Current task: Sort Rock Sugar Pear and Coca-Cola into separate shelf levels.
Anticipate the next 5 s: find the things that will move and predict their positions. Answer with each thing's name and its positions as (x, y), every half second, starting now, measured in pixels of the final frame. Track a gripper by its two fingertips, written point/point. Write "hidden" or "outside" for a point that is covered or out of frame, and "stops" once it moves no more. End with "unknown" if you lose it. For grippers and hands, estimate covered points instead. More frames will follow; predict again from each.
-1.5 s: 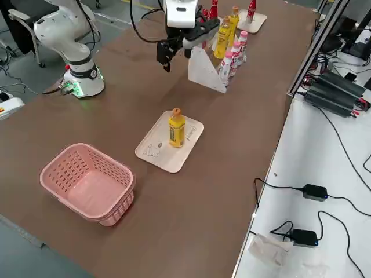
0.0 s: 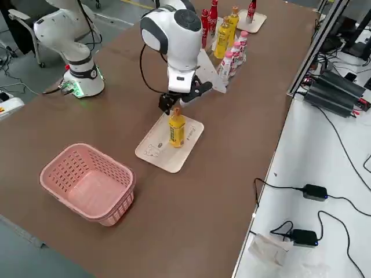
yellow pear drink bottle: (177, 129) (177, 129) (177, 129) (177, 129) (177, 129) (177, 129) (180, 123) (183, 117) (192, 100) (211, 64) (218, 50)
red Coca-Cola bottle: (252, 9) (252, 9) (253, 6) (252, 1) (242, 0) (232, 0) (229, 3) (226, 6) (224, 8) hidden hidden
robot's left gripper: (254, 1)/outside (254, 1)/outside outside outside outside outside outside outside outside outside outside
robot's right gripper: (168, 112)/(185, 102) (169, 113)/(186, 103) (168, 115)/(181, 107) (168, 115)/(180, 108) (170, 114)/(180, 108) (172, 113)/(178, 110) (172, 113)/(178, 110) (174, 109)/(180, 105) (188, 84)/(193, 80) (207, 43)/(211, 40) (218, 15)/(222, 11)

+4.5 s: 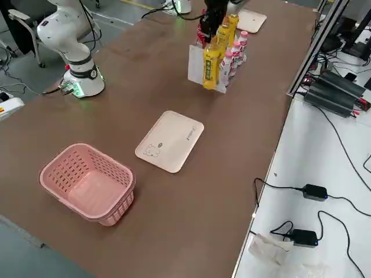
yellow pear drink bottle: (211, 64) (218, 50) (225, 35) (223, 37) (221, 39) (219, 42) (217, 46) (217, 50) stops
robot's right gripper: (207, 43)/(211, 40) (218, 15)/(222, 11) (223, 15)/(227, 11) (221, 13)/(226, 9) (219, 22)/(224, 19) (217, 23)/(221, 21) (215, 29)/(219, 26) (214, 34)/(218, 31) (214, 34)/(221, 30) (214, 34)/(226, 28) (220, 47)/(232, 34)

